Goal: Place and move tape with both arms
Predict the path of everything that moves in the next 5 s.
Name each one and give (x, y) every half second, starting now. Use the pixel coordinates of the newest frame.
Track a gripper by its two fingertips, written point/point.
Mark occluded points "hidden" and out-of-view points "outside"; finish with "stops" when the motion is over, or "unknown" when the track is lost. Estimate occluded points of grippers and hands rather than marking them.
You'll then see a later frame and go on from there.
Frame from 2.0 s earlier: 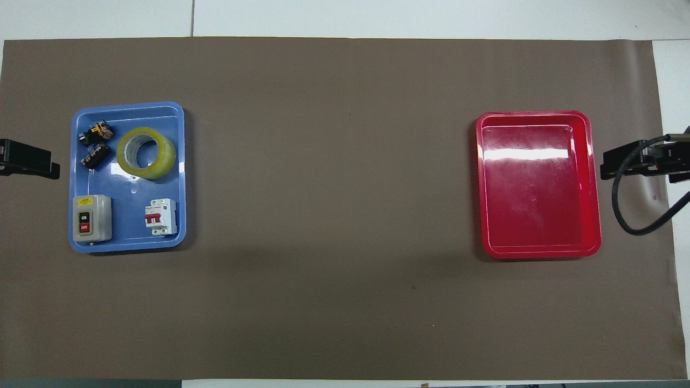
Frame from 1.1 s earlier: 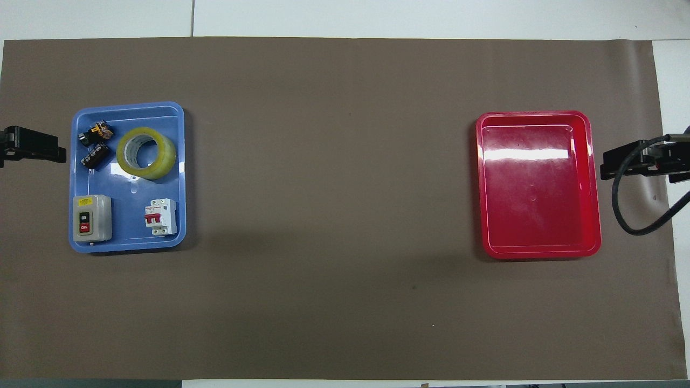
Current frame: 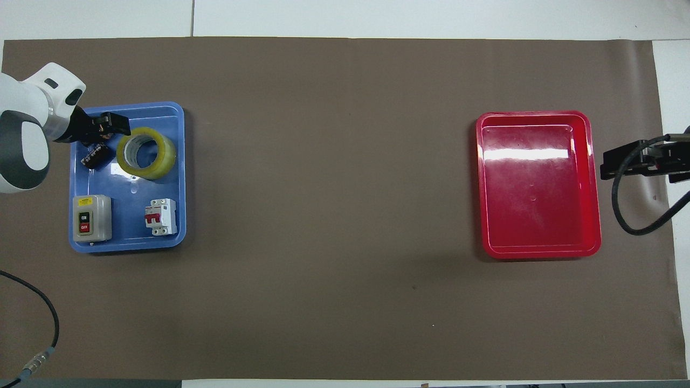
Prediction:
yellow tape roll: (147, 153) (147, 153) (147, 153) (143, 152) (162, 149) (229, 148) (301, 168) (337, 191) (342, 196) stops
robot's left gripper: (124, 128)/(85, 135) (143, 150)/(106, 156) (146, 159)/(113, 164) (130, 157)/(121, 158) (114, 146)/(105, 148) (198, 146)/(189, 149) (292, 171)/(283, 174) (320, 193)/(312, 195) (332, 194)/(311, 200) (291, 166)/(250, 177) (195, 150)/(149, 158)
robot's right gripper: (672, 175)/(607, 172) (672, 175)/(607, 172) (672, 175)/(607, 172) (672, 175)/(607, 172) (672, 175)/(607, 172) (672, 175)/(607, 172) (672, 175)/(607, 172) (672, 175)/(607, 172) (672, 175)/(607, 172) (672, 175)/(607, 172) (634, 169)/(572, 173)

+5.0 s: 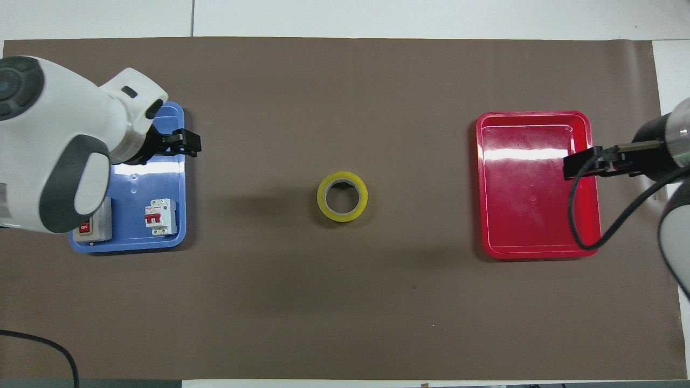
yellow tape roll: (343, 196) (343, 196) (343, 196) (343, 196) (343, 198) (381, 188) (450, 163) (523, 158) (537, 175) (539, 183) (535, 185)
robot's left gripper: (192, 150)/(146, 157) (113, 148)/(63, 156) (82, 153)/(30, 162) (82, 165)/(29, 174) (88, 161)/(33, 169) (85, 158)/(31, 169) (85, 159)/(31, 169) (82, 165)/(26, 175) stops
robot's right gripper: (629, 169)/(568, 172) (450, 176)/(404, 189) (390, 178)/(351, 189) (377, 190)/(342, 202) (370, 193)/(353, 199) (368, 193)/(359, 196) (455, 157)/(445, 159) (549, 150)/(540, 153) (556, 165)/(548, 169) (558, 172)/(550, 176) (552, 174)/(544, 177)

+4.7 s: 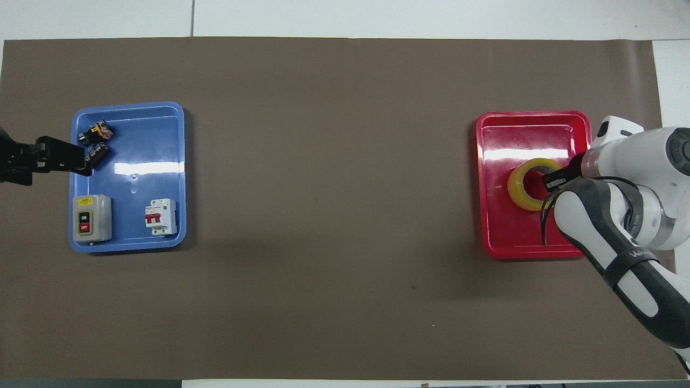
robot's right gripper: (555, 175)/(547, 178) (557, 170)/(540, 178) (582, 146)/(542, 158) (571, 143)/(522, 147) (671, 162)/(609, 155) (678, 175)/(614, 168) outside/(623, 170) stops

